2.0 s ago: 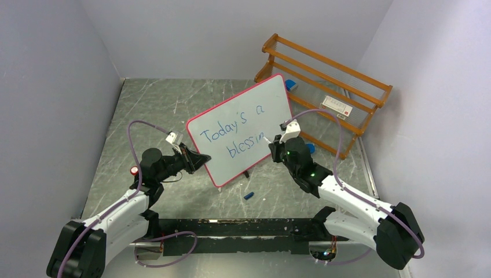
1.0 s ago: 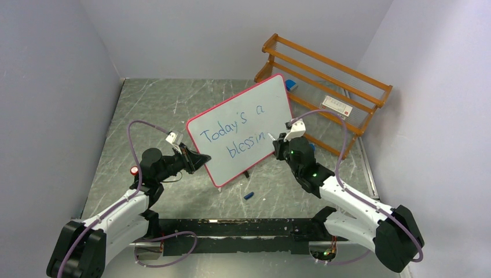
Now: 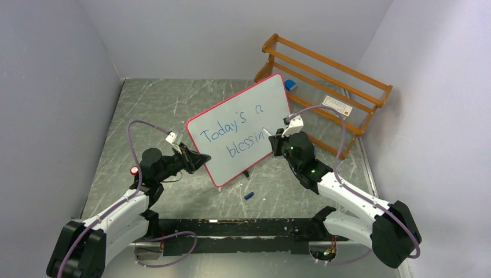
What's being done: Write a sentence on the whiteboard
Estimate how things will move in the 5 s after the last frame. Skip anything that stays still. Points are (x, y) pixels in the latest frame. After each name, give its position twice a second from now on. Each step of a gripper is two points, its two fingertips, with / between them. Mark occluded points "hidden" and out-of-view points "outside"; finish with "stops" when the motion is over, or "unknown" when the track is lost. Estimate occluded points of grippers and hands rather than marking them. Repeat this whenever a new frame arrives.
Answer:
robot's right gripper: (271, 136)/(272, 136) (271, 139)/(272, 139) (273, 141)/(274, 140) (273, 140)/(274, 140) (273, 138)/(274, 137) (272, 139)/(274, 139) (273, 144)/(274, 144) (271, 147)/(273, 146) (278, 142)/(279, 141) stops

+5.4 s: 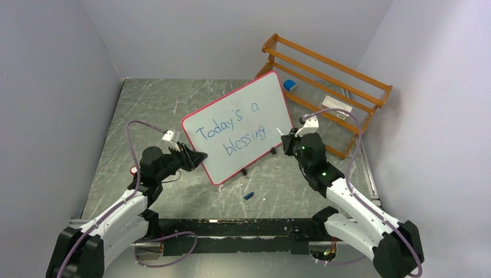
white marker pen: (285, 137) (289, 138) (291, 140) (292, 141) (295, 141) (297, 141) stops
robot's left gripper: (203, 153)/(206, 154) (187, 147)/(202, 148) (176, 149)/(193, 149) (177, 149)/(194, 152) (197, 149)/(212, 154) (228, 170)/(239, 179) (242, 188)/(249, 195) (247, 193)/(252, 199) (247, 195)/(250, 199) (248, 196)/(249, 198) (240, 181)/(241, 182)
robot's right gripper: (284, 136)/(285, 136) (289, 137)/(290, 137) (291, 139)/(292, 139) (293, 141)/(294, 141) (295, 142)/(296, 142) (298, 141)/(299, 141) stops

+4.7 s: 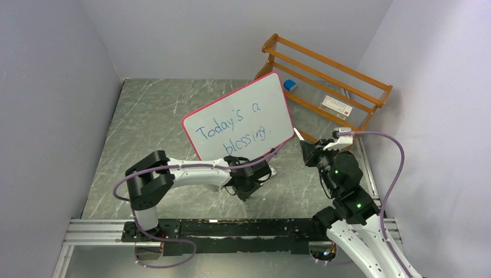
white marker pen: (303, 140) (294, 142) (275, 148) (264, 152) (258, 155) (253, 157) (253, 157) (254, 156) (253, 156) (256, 152) (262, 148)
robot's left gripper: (244, 195)/(245, 197) (235, 169)/(236, 171) (222, 151)/(222, 153) (218, 149)/(219, 151) (224, 150)/(224, 152) (228, 152)/(227, 154) (228, 153)/(228, 155) (234, 152)/(234, 153) (236, 153)/(235, 155) (239, 145)/(238, 160) (229, 136)/(249, 151)
robot's right gripper: (303, 141)/(305, 141) (297, 141)/(298, 141) (277, 148)/(278, 147) (264, 155)/(264, 153) (258, 158)/(258, 157) (258, 156)/(259, 155) (258, 157)/(258, 156) (258, 156)/(258, 155) (256, 155)/(256, 154) (256, 152)/(256, 151) (262, 147)/(263, 146)

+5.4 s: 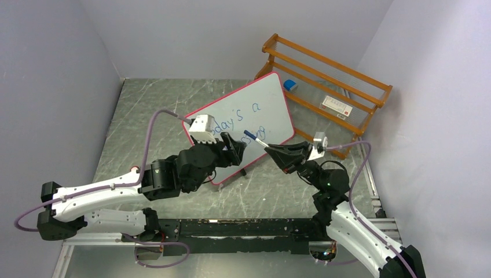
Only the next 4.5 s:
white marker pen: (265, 146) (261, 150) (256, 152) (255, 151) (254, 151) (255, 151) (255, 172) (256, 193) (260, 192) (260, 192)
blue marker cap: (250, 135) hidden (240, 143) (239, 142) (239, 141) (240, 142) (242, 167) (243, 191) (257, 177) (257, 177)
robot's left gripper: (226, 142)/(245, 143) (235, 142)/(247, 136) (237, 138)/(239, 136) (239, 137)/(241, 136) (241, 136)/(242, 135) (221, 130)/(229, 128) (170, 108)/(191, 104) (137, 139)/(159, 134) (133, 147)/(158, 141) (128, 148)/(153, 142)
robot's right gripper: (266, 146)/(267, 145) (261, 150)/(261, 149) (255, 153)/(256, 151) (254, 151)/(255, 150) (254, 147)/(255, 146) (257, 150)/(258, 149) (254, 176)/(255, 176) (257, 194)/(258, 193) (261, 182)/(275, 182) (298, 142)/(320, 145)

